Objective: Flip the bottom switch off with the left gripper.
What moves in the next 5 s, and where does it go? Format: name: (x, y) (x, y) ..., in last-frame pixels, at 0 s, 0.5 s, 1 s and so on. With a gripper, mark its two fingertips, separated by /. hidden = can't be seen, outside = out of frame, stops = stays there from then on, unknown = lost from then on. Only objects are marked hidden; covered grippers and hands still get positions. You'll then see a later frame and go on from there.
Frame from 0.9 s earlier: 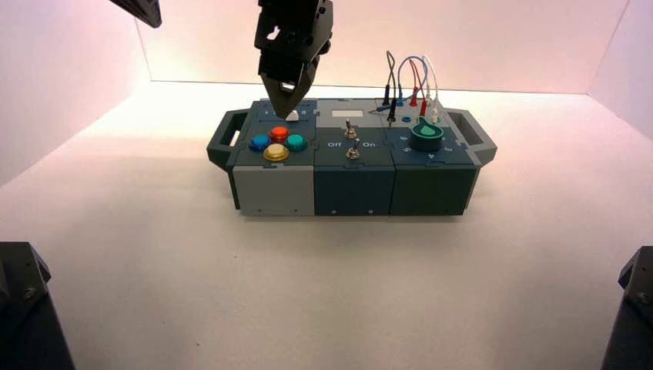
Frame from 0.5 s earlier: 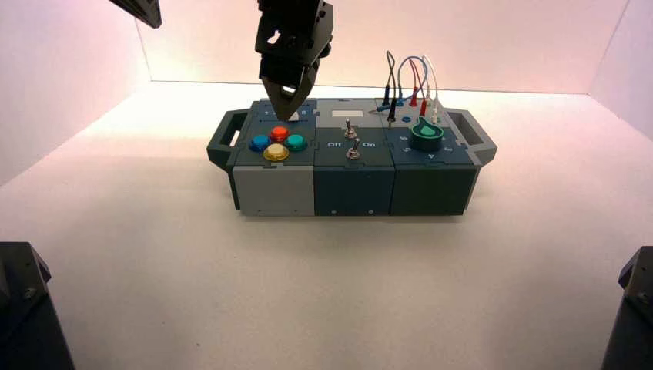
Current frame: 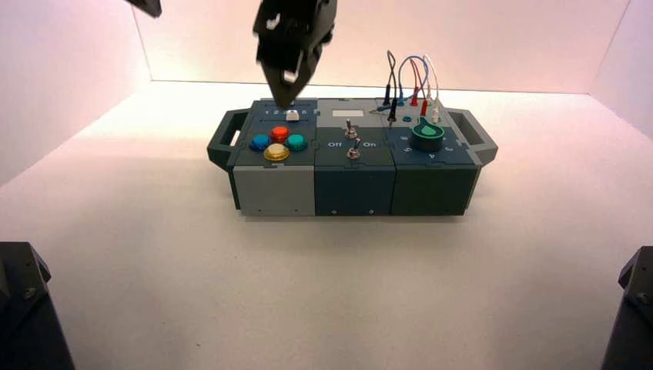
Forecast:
robot's left gripper: outside outside outside outside (344, 70)/(345, 70) (380, 109)/(381, 109) (377, 123)/(378, 123) (374, 139)/(374, 139) (349, 130)/(349, 130) (380, 129)/(380, 129) (371, 148)/(371, 148)
robot's right gripper: (276, 100)/(276, 100) (347, 38)/(347, 38) (427, 37)/(428, 37) (485, 51)/(486, 51) (476, 82)/(477, 82) (467, 101)/(467, 101) (462, 123)/(462, 123) (458, 125)/(458, 125) stops

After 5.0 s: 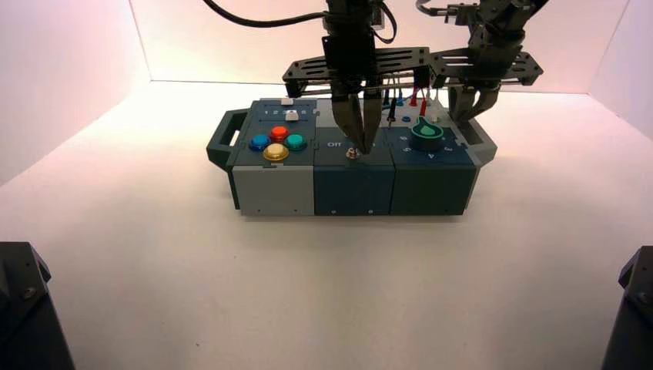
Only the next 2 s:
robot's left gripper: (370, 147)/(371, 147) (362, 143)/(362, 143) (325, 131)/(325, 131) (321, 94)/(322, 94) (332, 67)/(333, 67)
robot's right gripper: (455, 123)/(455, 123) (454, 123)/(454, 123) (454, 124)/(454, 124) (460, 124)/(460, 124) (467, 96)/(468, 96)

